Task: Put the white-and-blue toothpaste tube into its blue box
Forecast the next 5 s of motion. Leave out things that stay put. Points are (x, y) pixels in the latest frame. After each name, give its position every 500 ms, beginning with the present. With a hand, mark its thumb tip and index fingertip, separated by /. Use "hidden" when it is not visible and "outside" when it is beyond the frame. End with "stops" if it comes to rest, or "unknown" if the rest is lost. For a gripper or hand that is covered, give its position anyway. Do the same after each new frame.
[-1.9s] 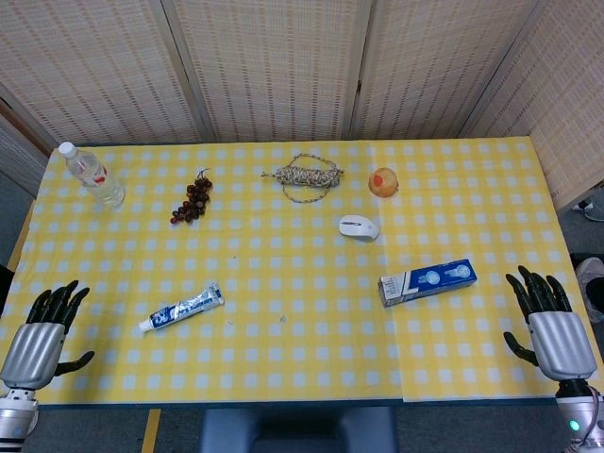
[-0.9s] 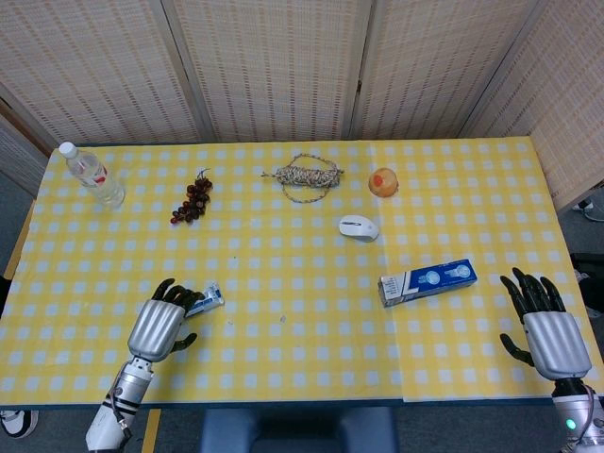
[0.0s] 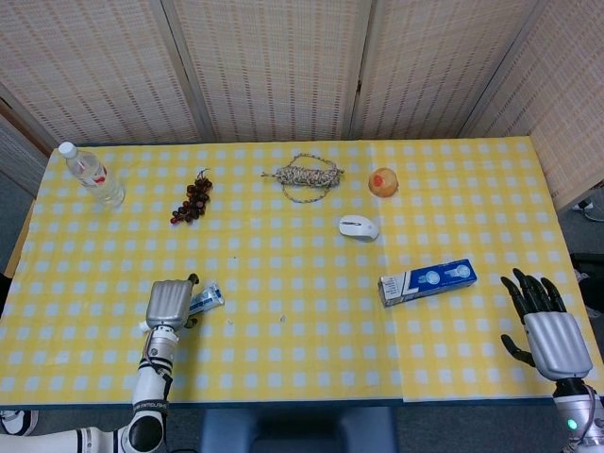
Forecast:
white-and-blue toothpaste tube: (184, 309) (184, 308) (184, 304) (186, 298) (182, 288) (183, 278) (186, 273) (183, 270) (179, 266) (176, 263) (176, 262)
left hand: (196, 320)/(197, 281) (192, 318)/(192, 284) (191, 312)/(192, 286) (192, 306)/(194, 283) (192, 294)/(193, 271) (192, 285)/(188, 261) (190, 284)/(180, 256) (186, 281)/(174, 251) (181, 276)/(168, 247) (178, 273)/(164, 244) (179, 271)/(164, 242)
right hand: (502, 335)/(502, 277) (503, 334)/(503, 277) (504, 333)/(503, 276) (503, 333)/(502, 276) (495, 337)/(491, 280) (481, 332)/(471, 277) (454, 311)/(435, 261) (436, 301)/(417, 258) (429, 298)/(416, 263) (428, 295)/(417, 259) (427, 289)/(420, 253)

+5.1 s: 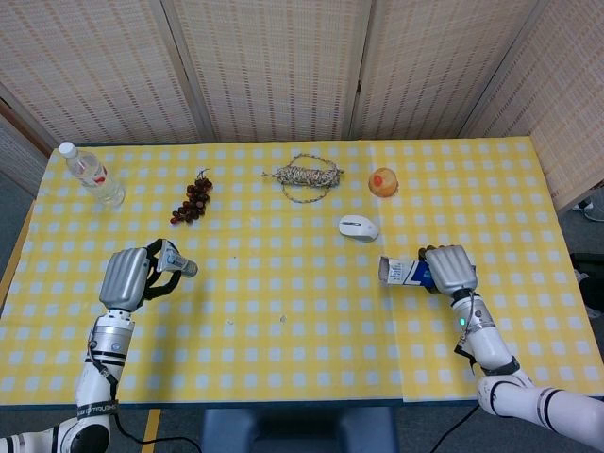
white-and-blue toothpaste tube: (176, 261) (180, 262) (193, 253) (212, 237) (233, 223) (237, 223) (254, 232) (268, 244) (277, 262) hidden hidden
blue toothpaste box: (426, 274) (403, 272) (378, 277) (347, 280) (310, 280) (298, 277) (288, 277) (284, 277) (283, 277) (298, 273) (327, 277)
left hand: (179, 271)/(164, 242) (183, 273)/(167, 242) (195, 263)/(176, 231) (213, 247)/(187, 211) (234, 233)/(205, 193) (238, 232)/(211, 191) (252, 240)/(230, 199) (268, 258)/(256, 200) (275, 269)/(262, 190) (249, 267)/(239, 186) (163, 290)/(176, 219)
right hand: (427, 288)/(421, 251) (398, 285)/(398, 253) (370, 289)/(376, 256) (338, 293)/(348, 259) (304, 292)/(315, 258) (293, 292)/(305, 254) (283, 291)/(295, 252) (277, 290)/(290, 252) (275, 290)/(290, 253) (289, 287)/(300, 250) (325, 291)/(321, 257)

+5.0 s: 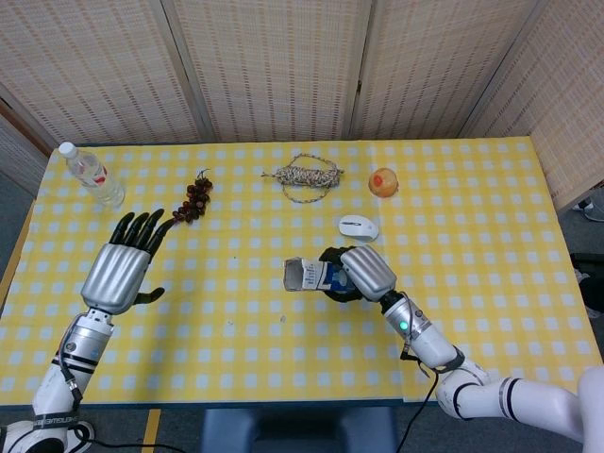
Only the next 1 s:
blue toothpaste box: (327, 277) (369, 288) (364, 289)
left hand: (163, 290)/(176, 219) (113, 305)/(120, 239) (116, 305)/(125, 240)
right hand: (325, 291)/(321, 257) (370, 301)/(363, 269) (370, 304)/(355, 267)

